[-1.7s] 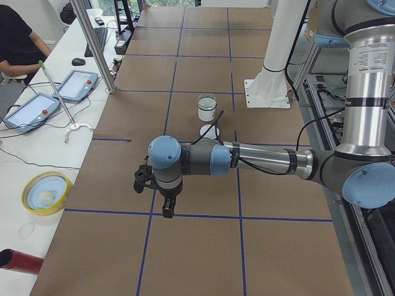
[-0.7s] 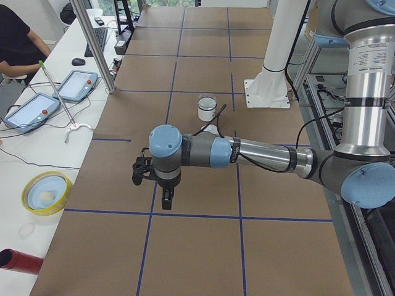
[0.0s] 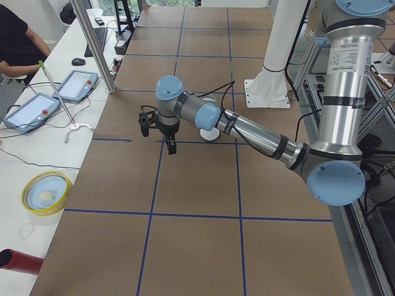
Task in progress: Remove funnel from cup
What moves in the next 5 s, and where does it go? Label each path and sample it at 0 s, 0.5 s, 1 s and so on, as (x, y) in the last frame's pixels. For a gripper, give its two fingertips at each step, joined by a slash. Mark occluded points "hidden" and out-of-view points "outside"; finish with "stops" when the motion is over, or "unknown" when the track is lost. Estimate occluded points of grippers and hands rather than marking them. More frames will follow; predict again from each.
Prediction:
clear glass funnel: (207, 104) (207, 104) (207, 104) (207, 104) (207, 104) (207, 104) (207, 104) (197, 99) (183, 93) (168, 87) (153, 98)
robot's left gripper: (171, 156)/(167, 138) (181, 114)/(173, 101) (197, 97)/(187, 88) (199, 98)/(190, 90) (202, 100)/(193, 94) (203, 102)/(196, 98) (201, 99)/(200, 99) (204, 93)/(204, 93) (190, 84)/(189, 83) (162, 80)/(161, 79) (146, 92)/(146, 91)

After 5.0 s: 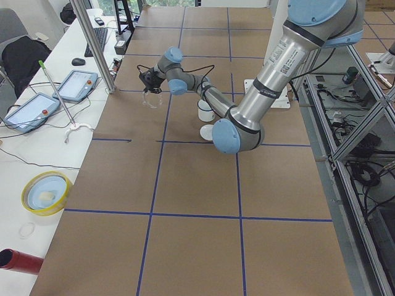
clear glass funnel: (152, 99) (151, 106) (149, 111) (149, 111) (149, 112) stops
robot's left gripper: (146, 93)/(146, 92) (144, 102)/(144, 101) (144, 103)/(144, 103) (144, 104)/(143, 103) (145, 106)/(144, 105) (146, 107)/(145, 106) (150, 111)/(143, 102) (159, 116)/(151, 104) (178, 123)/(170, 112) (201, 125)/(193, 116) (210, 126)/(203, 117)

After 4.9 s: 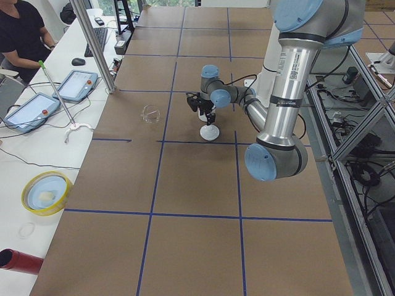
white round lid: (209, 132) (209, 132) (209, 132) (209, 131) (208, 127) (208, 115) (207, 109) (206, 104) stops
robot's left gripper: (209, 126)/(202, 116) (213, 131)/(207, 121) (213, 132)/(207, 122) (212, 133)/(207, 125) (211, 128)/(208, 124) (211, 114)/(208, 110) (204, 101)/(201, 98) (206, 99)/(203, 96) stops

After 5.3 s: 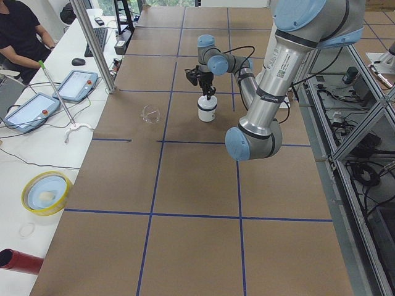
robot's left gripper: (209, 100)/(206, 97) (209, 100)/(206, 96) (209, 100)/(206, 97) (209, 100)/(206, 97) (209, 101)/(205, 97) (203, 103)/(199, 95) (177, 131)/(177, 120) (169, 205)/(175, 186) (173, 221)/(178, 197) (172, 211)/(178, 190) (171, 209)/(177, 187)

